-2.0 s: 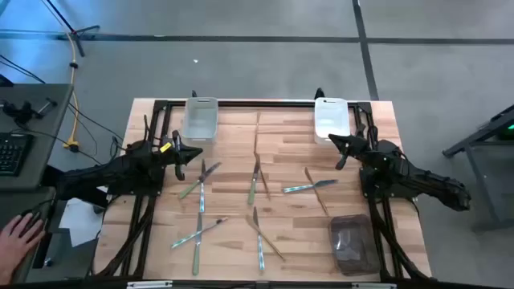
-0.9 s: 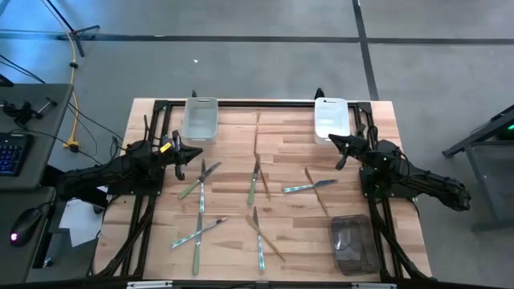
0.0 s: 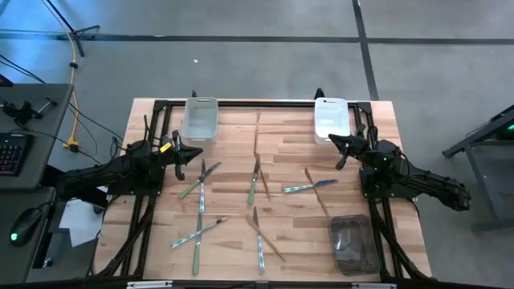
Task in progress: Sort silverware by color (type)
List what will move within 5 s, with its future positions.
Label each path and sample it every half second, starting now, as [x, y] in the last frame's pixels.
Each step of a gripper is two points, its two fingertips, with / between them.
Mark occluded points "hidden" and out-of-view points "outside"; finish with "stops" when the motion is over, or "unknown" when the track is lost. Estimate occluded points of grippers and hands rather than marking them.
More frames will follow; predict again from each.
blue-handled knife: [309, 186] [309, 186] [309, 186] [309, 186] [309, 186] [309, 186] [309, 186] [309, 186] [308, 185] [311, 194] [330, 221]
robot's right gripper: [328, 135]/[328, 135] [330, 132]/[330, 132] [331, 131]/[331, 131] [329, 134]/[329, 134] [308, 156]/[308, 156] [300, 177]/[301, 173] [300, 192]/[300, 185] [300, 192]/[300, 186] [299, 188]/[299, 187] [290, 188]/[290, 188] [321, 211]/[321, 211]

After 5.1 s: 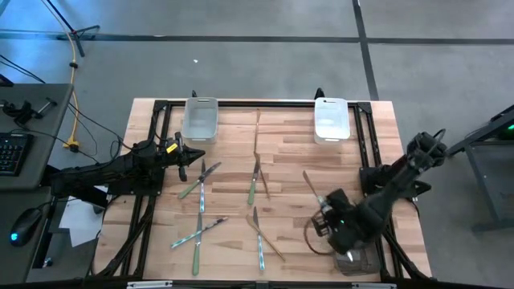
blue-handled knife: [335, 228] [344, 234] [349, 239] [349, 241] [349, 244] [349, 244] [346, 242] [344, 242] [342, 241] stops
dark translucent container: [354, 244] [354, 244] [354, 244] [355, 244] [355, 245] [355, 245] [351, 247] [348, 247] [346, 246] stops
robot's right gripper: [329, 215]/[329, 215] [339, 223]/[339, 223] [345, 228]/[345, 228] [348, 230]/[349, 229] [346, 240]/[349, 237] [348, 261]/[348, 261] [332, 255]/[332, 255] [336, 242]/[336, 242] [328, 229]/[328, 229] [329, 226]/[329, 226] [285, 219]/[285, 219]

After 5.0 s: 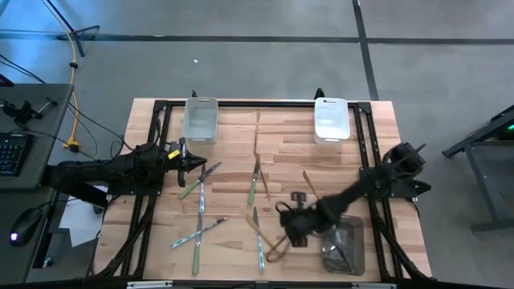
wooden knife: [263, 177] [263, 177] [263, 177] [263, 177] [263, 177] [263, 176] [266, 173] [272, 168] [297, 146] [319, 127] [331, 121]
robot's right gripper: [285, 219]/[285, 219] [264, 181]/[265, 181] [261, 171]/[264, 167] [263, 171]/[266, 167] [257, 171]/[261, 167] [260, 173]/[263, 169] [265, 170]/[265, 170] [267, 164]/[267, 164] [293, 149]/[293, 149] [326, 115]/[326, 115] [330, 117]/[330, 117]

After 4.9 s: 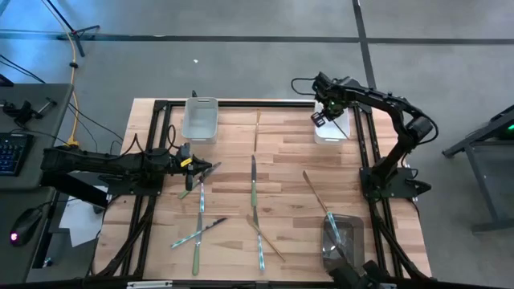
green-handled knife: [199, 181] [199, 181] [199, 181] [199, 181] [199, 181] [199, 181] [199, 182] [198, 174] [196, 147] [197, 125] [198, 121]
robot's left gripper: [212, 165]/[212, 165] [212, 165]/[212, 165] [212, 168]/[212, 168] [212, 172]/[212, 172] [197, 178]/[197, 180] [195, 180]/[197, 184] [194, 181]/[196, 185] [193, 176]/[193, 178] [190, 143]/[191, 144] [192, 123]/[193, 124] [195, 122]/[196, 123]
robot's right gripper: [330, 118]/[330, 118] [330, 117]/[330, 117] [329, 114]/[331, 112] [298, 112]/[299, 112] [291, 129]/[291, 129] [288, 139]/[288, 139] stops

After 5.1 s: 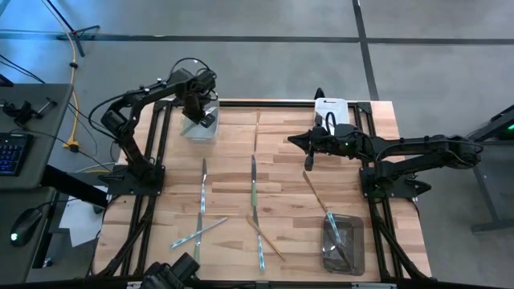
wooden knife: [265, 238] [265, 238] [265, 238] [265, 238] [265, 238] [265, 238] [265, 238] [265, 238] [268, 236] [282, 229] [285, 227]
robot's left gripper: [195, 122]/[196, 123] [194, 121]/[197, 123] [210, 116]/[210, 116] [225, 148]/[225, 148] [224, 167]/[224, 168] stops
robot's right gripper: [288, 139]/[288, 139] [288, 139]/[288, 139] [288, 142]/[288, 142] [281, 153]/[281, 153] [285, 177]/[285, 177] [274, 210]/[275, 209] [262, 230]/[264, 224] [266, 240]/[268, 235] [275, 232]/[277, 227] [283, 228]/[286, 222] [288, 228]/[290, 223]

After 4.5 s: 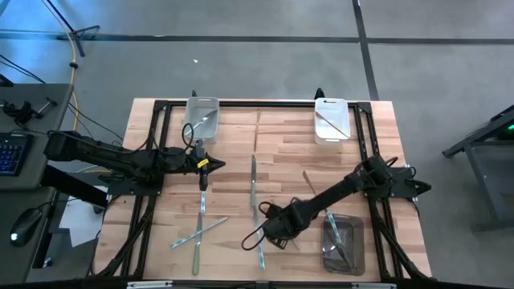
wooden knife: [282, 229] [285, 227] [288, 222] [300, 188] [322, 138] [331, 122] stops
robot's right gripper: [283, 228]/[286, 222] [288, 228]/[290, 223] [288, 225]/[288, 224] [297, 192]/[297, 192] [324, 135]/[324, 135] [335, 119]/[335, 119] [332, 125]/[332, 125] [337, 129]/[337, 129] [334, 123]/[334, 123] [331, 121]/[333, 120] [314, 111]/[315, 110]

